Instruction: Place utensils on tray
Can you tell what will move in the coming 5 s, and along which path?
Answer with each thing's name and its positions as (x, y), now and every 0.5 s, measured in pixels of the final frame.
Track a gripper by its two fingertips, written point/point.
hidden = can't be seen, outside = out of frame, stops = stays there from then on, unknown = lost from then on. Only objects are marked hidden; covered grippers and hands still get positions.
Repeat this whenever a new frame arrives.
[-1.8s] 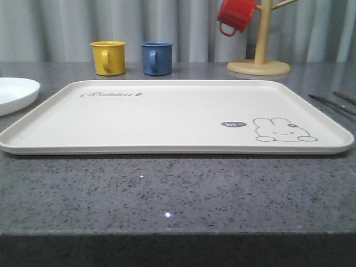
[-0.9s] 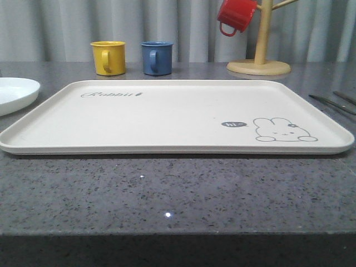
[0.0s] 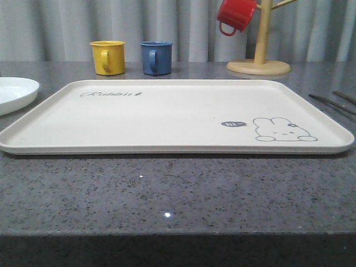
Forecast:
white plate: (11, 96) (12, 96) (78, 95) (117, 109) (117, 113) stops
metal fork: (337, 106) (337, 106) (337, 106) (337, 106) (337, 106) (337, 106) (337, 106) (337, 106) (337, 106) (324, 87) (285, 61)
robot's left gripper: outside outside outside (66, 93)/(75, 91) (12, 18)/(34, 26) outside stops
robot's right gripper: outside outside outside outside outside outside outside (343, 107)/outside (347, 110)/outside (354, 109)/outside (274, 52)/(279, 53)

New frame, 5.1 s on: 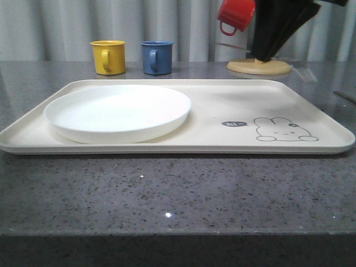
metal fork: (270, 60) (220, 109) (218, 113) stops
metal chopsticks: (348, 98) (348, 98) (348, 98) (348, 98) (348, 98) (348, 99) (347, 99) (316, 104) (279, 110) (258, 113) (257, 113)
robot's right gripper: (258, 53)/(263, 53) (214, 97)/(219, 98) (206, 92)/(226, 96) (290, 46)/(314, 44) outside outside outside (354, 77)/outside (264, 84)/(274, 86) (252, 102)/(273, 107) (351, 44)/outside

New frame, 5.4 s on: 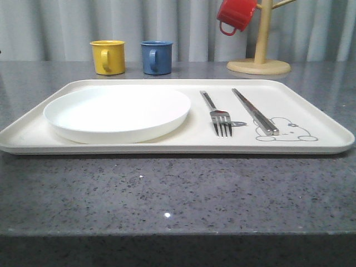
metal spoon: hidden hidden hidden hidden (324, 73) (303, 109) (299, 118) stops
robot's right gripper: outside outside outside outside (313, 61)/(318, 62) (288, 99)/(295, 100) (287, 63)/(308, 66) outside outside outside outside

